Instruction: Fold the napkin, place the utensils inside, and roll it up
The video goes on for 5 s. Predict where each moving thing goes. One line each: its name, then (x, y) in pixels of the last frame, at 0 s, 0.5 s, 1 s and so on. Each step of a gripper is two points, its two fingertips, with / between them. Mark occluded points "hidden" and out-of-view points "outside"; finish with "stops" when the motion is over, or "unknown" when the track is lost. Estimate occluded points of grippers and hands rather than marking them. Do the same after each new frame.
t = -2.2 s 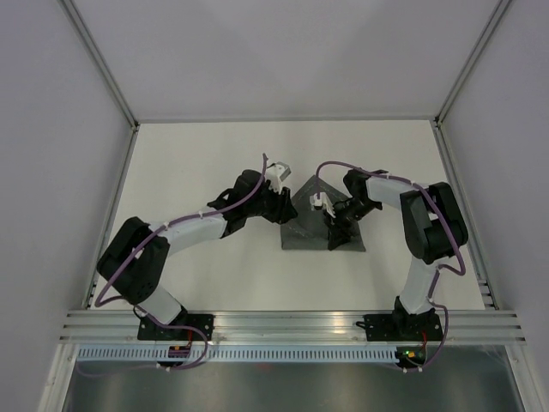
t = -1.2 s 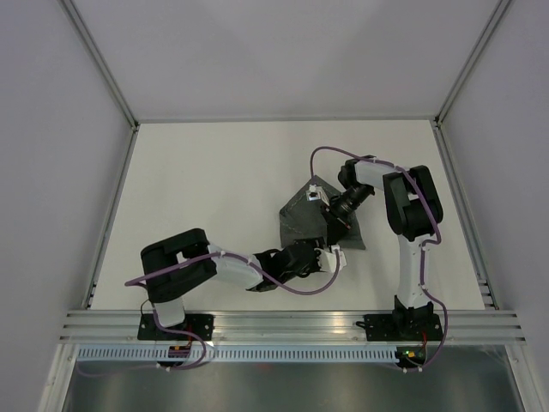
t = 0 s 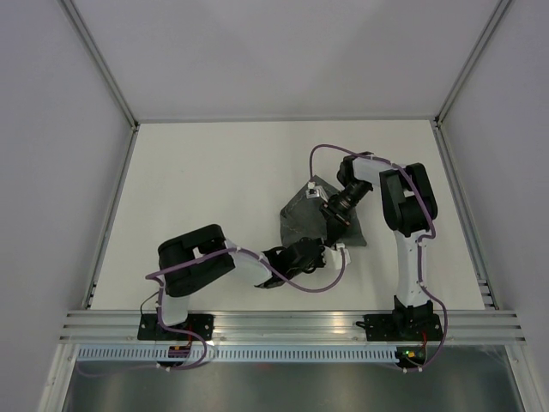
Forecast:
robot's left gripper: (321, 242)/(322, 244) (322, 241)/(323, 243) (320, 241)/(321, 243) (323, 243)/(324, 245) (325, 247)/(326, 249) (316, 244)/(321, 250) (284, 223)/(295, 229) (301, 234)/(311, 247) (311, 240)/(316, 261) (313, 241)/(314, 248) (315, 244)/(315, 246)
robot's right gripper: (328, 244)/(329, 241) (334, 211)/(337, 203) (346, 226)/(351, 210) (331, 255)/(333, 235) (330, 249)/(330, 242) (325, 249)/(325, 244) stops

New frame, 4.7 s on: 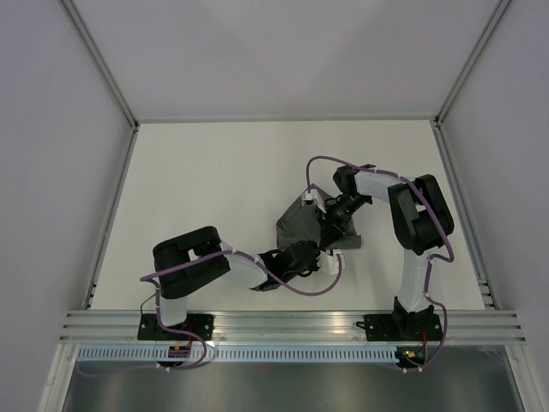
dark grey napkin: (317, 223) (318, 222) (321, 223) (325, 227) (326, 229) (321, 230) (314, 229) stops
robot's left gripper: (314, 244)/(314, 246) (316, 245)/(317, 246) (318, 245)/(319, 247) (324, 248)/(325, 250) (325, 252)/(326, 253) (318, 247)/(322, 255) (286, 229)/(298, 238) (280, 218)/(294, 232) (306, 233)/(314, 251) (310, 237)/(315, 254) (311, 246)/(312, 247)
robot's right gripper: (322, 247)/(321, 244) (325, 250)/(324, 240) (339, 220)/(342, 206) (337, 257)/(340, 237) (334, 255)/(336, 240) (330, 252)/(331, 245) (320, 249)/(320, 243) (318, 246)/(318, 241) (318, 245)/(317, 241) (319, 250)/(319, 246) (319, 251)/(319, 245)

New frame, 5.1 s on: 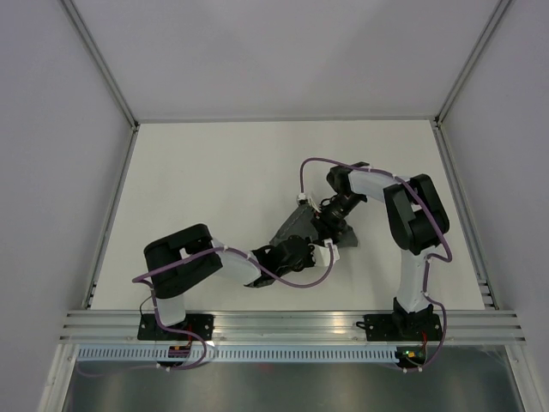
dark grey napkin: (313, 227) (322, 228) (329, 229) (329, 230) stops
robot's left gripper: (313, 246)/(313, 247) (318, 247)/(318, 248) (328, 245)/(329, 246) (329, 245)/(329, 245) (329, 245)/(329, 245) (329, 245)/(330, 245) (327, 241)/(330, 247) (316, 236)/(322, 244) (294, 208)/(306, 216) (273, 199)/(288, 209) (303, 216)/(316, 235)
robot's right gripper: (320, 252)/(321, 244) (331, 213)/(336, 200) (355, 227)/(362, 211) (349, 248)/(356, 226) (340, 251)/(345, 229) (335, 253)/(338, 235) (336, 245)/(337, 239) (332, 245)/(333, 239) (330, 242)/(330, 236) stops

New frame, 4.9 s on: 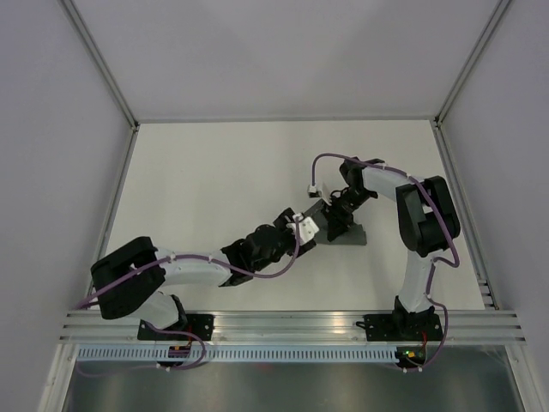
robot's left gripper: (301, 215)/(314, 233) (316, 225)/(323, 246) (321, 227)/(325, 246) (323, 233)/(324, 241) (324, 235)/(325, 242) (324, 238)/(326, 245) (324, 239)/(326, 244) (326, 243)/(327, 247) (326, 244)/(327, 248) (321, 239)/(325, 245) (304, 215)/(311, 222)
robot's right gripper: (329, 239)/(329, 235) (329, 238)/(329, 235) (329, 238)/(330, 235) (329, 237)/(330, 235) (333, 233)/(336, 225) (362, 203)/(366, 194) (347, 244)/(353, 224) (333, 246)/(337, 224) (328, 251)/(329, 238) (328, 246)/(328, 241) (328, 244)/(328, 239)

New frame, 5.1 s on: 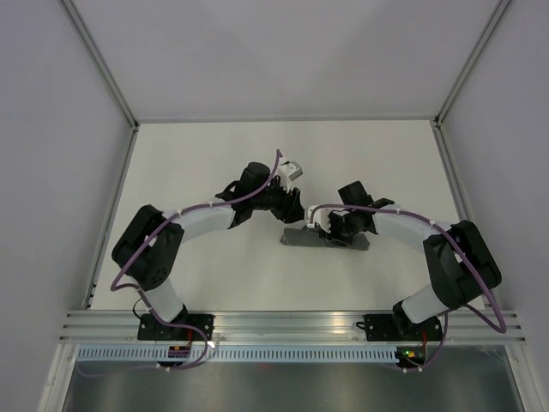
robot's left gripper: (301, 208)/(308, 216) (284, 205)/(295, 215) (310, 219)/(320, 239) (323, 229)/(326, 248) (320, 229)/(322, 245) (323, 241)/(323, 241) (323, 241)/(323, 241) (324, 242)/(324, 242) (324, 242)/(324, 242) (324, 245)/(324, 245) (322, 245)/(323, 249)
robot's right gripper: (328, 244)/(328, 239) (329, 242)/(329, 238) (329, 242)/(329, 238) (329, 241)/(329, 239) (329, 242)/(329, 239) (330, 243)/(330, 238) (340, 228)/(342, 220) (372, 218)/(376, 206) (348, 245)/(354, 225) (333, 248)/(336, 228) (333, 246)/(334, 236)

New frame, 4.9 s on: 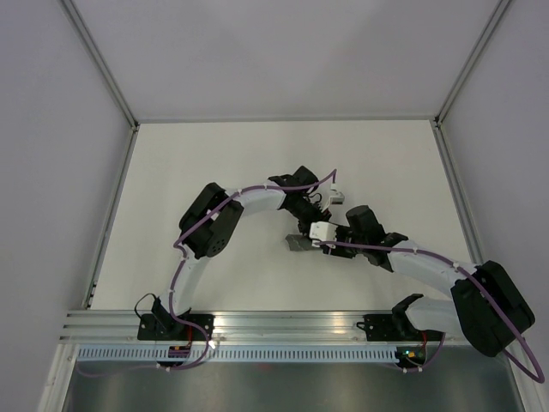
robot's left gripper: (322, 245)/(323, 248) (319, 242)/(322, 247) (307, 229)/(314, 236) (292, 197)/(302, 205) (311, 217)/(323, 234) (319, 225)/(326, 245) (320, 227)/(324, 242) (323, 234)/(324, 241) stops
robot's right gripper: (333, 246)/(334, 236) (330, 246)/(331, 238) (331, 243)/(331, 237) (330, 242)/(330, 236) (330, 240)/(331, 236) (330, 239)/(331, 236) (331, 239)/(331, 236) (331, 240)/(332, 234) (338, 214)/(344, 202) (369, 200)/(379, 187) (354, 243)/(363, 222)

